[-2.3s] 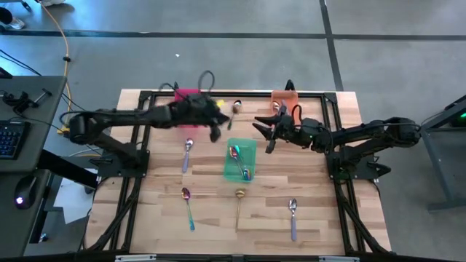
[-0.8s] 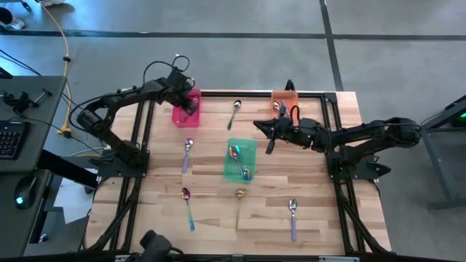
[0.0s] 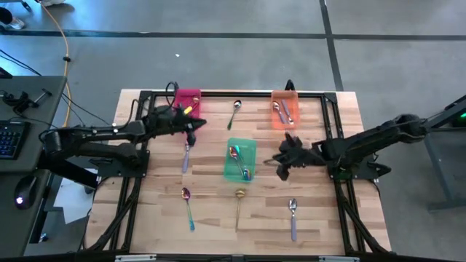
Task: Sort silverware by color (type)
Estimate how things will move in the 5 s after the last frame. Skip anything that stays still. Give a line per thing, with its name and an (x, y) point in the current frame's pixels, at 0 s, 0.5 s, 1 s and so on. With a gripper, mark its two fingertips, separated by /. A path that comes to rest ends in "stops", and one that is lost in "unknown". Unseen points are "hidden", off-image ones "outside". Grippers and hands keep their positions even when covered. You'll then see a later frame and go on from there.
robot's left gripper: (206, 121)/(206, 121) (211, 139)/(211, 139) (211, 164)/(211, 165) (198, 160)/(199, 163) (193, 157)/(197, 162) (203, 137)/(207, 142) (224, 107)/(228, 112) (229, 103)/(233, 107) (229, 107)/(233, 111) stops
robot's right gripper: (273, 157)/(273, 157) (280, 191)/(282, 188) (260, 200)/(261, 192) (263, 192)/(264, 185) (266, 185)/(267, 178) (267, 153)/(268, 151) (267, 132)/(267, 131) (268, 123)/(268, 123) stops

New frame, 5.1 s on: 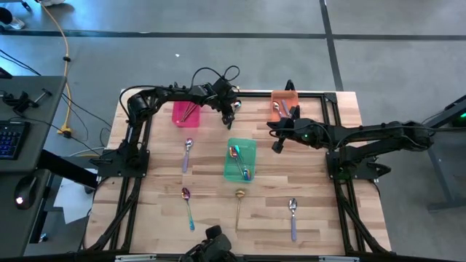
iridescent spoon: (234, 114) (234, 114) (234, 114) (234, 114) (232, 113) (229, 112) (227, 112) (226, 111) (225, 110) (224, 107) (226, 111)
robot's left gripper: (232, 108)/(234, 114) (234, 108)/(235, 114) (236, 110)/(236, 116) (236, 116)/(236, 119) (235, 117)/(235, 118) (232, 116)/(232, 118) (224, 104)/(224, 106) (226, 103)/(228, 108) (228, 106)/(229, 111) (227, 107)/(227, 107) (231, 110)/(231, 110)

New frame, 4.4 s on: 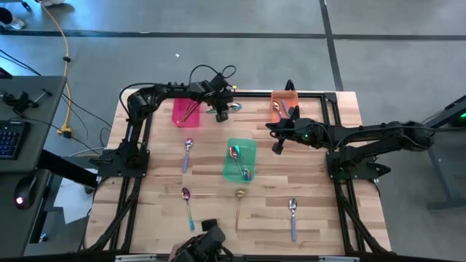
iridescent spoon: (224, 108) (224, 103) (234, 142) (238, 159) stops
robot's left gripper: (227, 107)/(227, 108) (229, 103)/(229, 104) (240, 145)/(240, 145) (240, 164)/(240, 164) (242, 164)/(242, 164) (242, 165)/(242, 165) (242, 165)/(241, 165) (244, 158)/(243, 159) (237, 157)/(237, 157) (213, 167)/(213, 167) (184, 178)/(185, 181)

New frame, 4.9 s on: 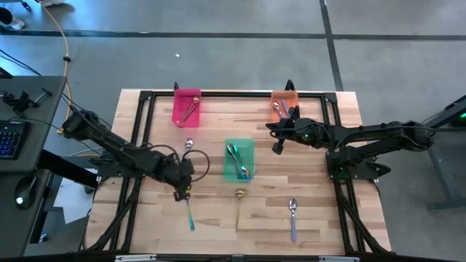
silver spoon with lavender handle: (187, 155) (187, 155) (187, 153) (186, 151) (197, 145) (210, 138) (218, 133) (219, 133) (226, 124) (273, 101) (285, 108)
robot's left gripper: (187, 179)/(188, 180) (184, 162)/(188, 167) (187, 145)/(192, 150) (189, 148)/(190, 148) (212, 146)/(212, 146) (221, 128)/(221, 128) (222, 130)/(222, 130) (222, 131)/(222, 132) (222, 130)/(223, 134) stops
robot's right gripper: (266, 125)/(266, 125) (265, 127)/(265, 127) (265, 127)/(265, 127) (265, 127)/(265, 127) (262, 128)/(262, 128) (234, 135)/(237, 128) (216, 141)/(217, 134) (216, 141)/(216, 140) (223, 129)/(223, 129) (267, 105)/(268, 105) (284, 108)/(284, 108)

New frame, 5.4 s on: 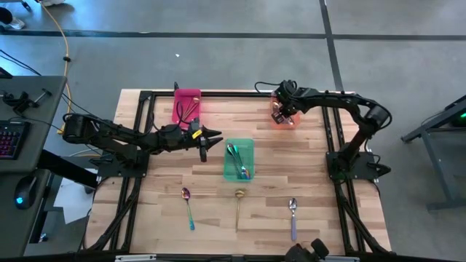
gold spoon: (239, 208) (239, 208) (239, 208) (239, 208) (239, 208) (239, 208) (239, 208) (234, 205) (224, 202) hidden hidden
robot's left gripper: (222, 134)/(223, 138) (223, 145)/(223, 150) (223, 172)/(223, 174) (232, 194)/(231, 194) (238, 204)/(235, 206) (241, 199)/(236, 202) (239, 197)/(235, 199) (229, 198)/(229, 198) (221, 196)/(220, 196) (205, 174)/(205, 174) (191, 117)/(192, 117)
robot's right gripper: (284, 112)/(285, 111) (283, 111)/(285, 108) (272, 111)/(272, 111) (268, 116)/(268, 116) (271, 116)/(271, 116) (276, 114)/(276, 114) stops

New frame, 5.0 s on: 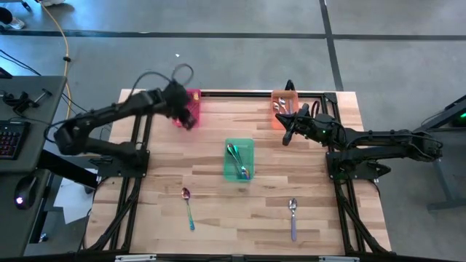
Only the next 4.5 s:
gold spoon: hidden (186, 100) (186, 104) (187, 108) stops
robot's left gripper: (191, 117)/(192, 117) (185, 105)/(185, 105) (184, 108)/(184, 108) (184, 111)/(185, 111) (184, 109)/(186, 111) (196, 135)/(196, 136) (195, 180)/(194, 183) (190, 200)/(186, 205) (191, 202)/(187, 206) (188, 201)/(188, 202)

